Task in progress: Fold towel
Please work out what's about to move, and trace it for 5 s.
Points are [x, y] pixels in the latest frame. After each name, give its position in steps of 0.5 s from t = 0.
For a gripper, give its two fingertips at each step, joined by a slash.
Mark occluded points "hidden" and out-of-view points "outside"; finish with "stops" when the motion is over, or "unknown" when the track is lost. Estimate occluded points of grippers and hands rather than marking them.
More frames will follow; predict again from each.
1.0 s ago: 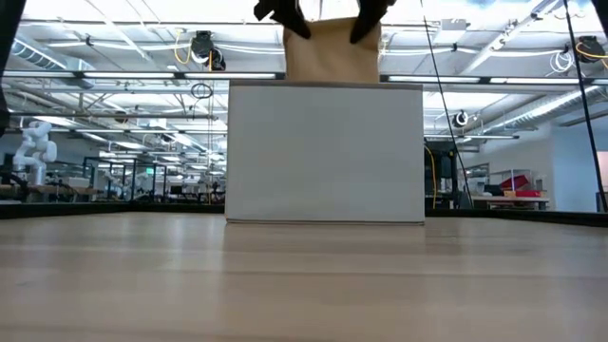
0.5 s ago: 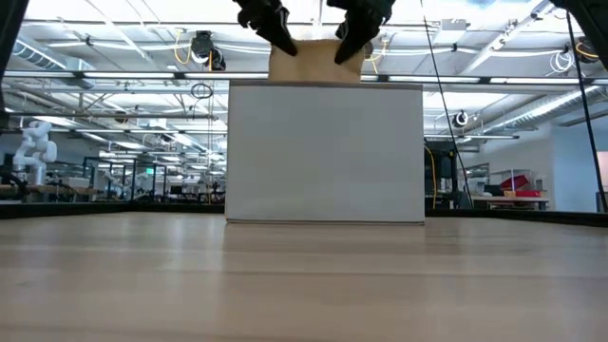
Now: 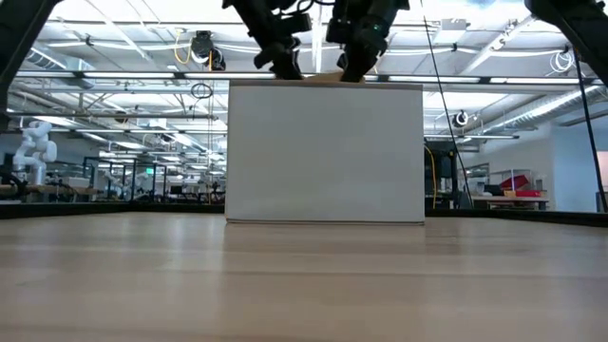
robot's left gripper: [295, 88]/[295, 89] [296, 100]/[295, 100] [291, 130]/[284, 126] [318, 87]/[308, 80] outside outside outside outside outside [175, 50]/[160, 33] [159, 86]/[144, 72]
robot's right gripper: [341, 92]/[340, 92] [348, 105]/[348, 105] [388, 125]/[382, 139] [365, 61]/[354, 84] outside outside outside outside outside/[488, 16] [521, 26]/[486, 48] [511, 46]/[479, 65]

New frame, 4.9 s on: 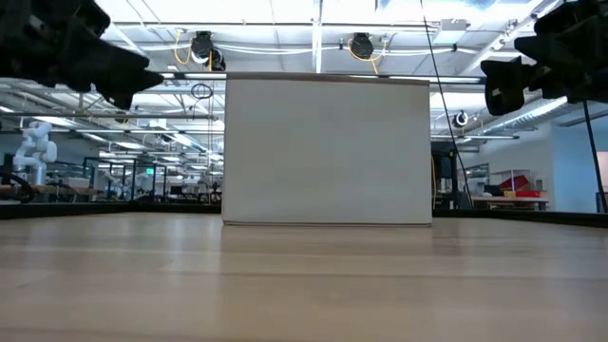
robot's left gripper: [161, 78]/[146, 63] [154, 99]/[139, 87] stops

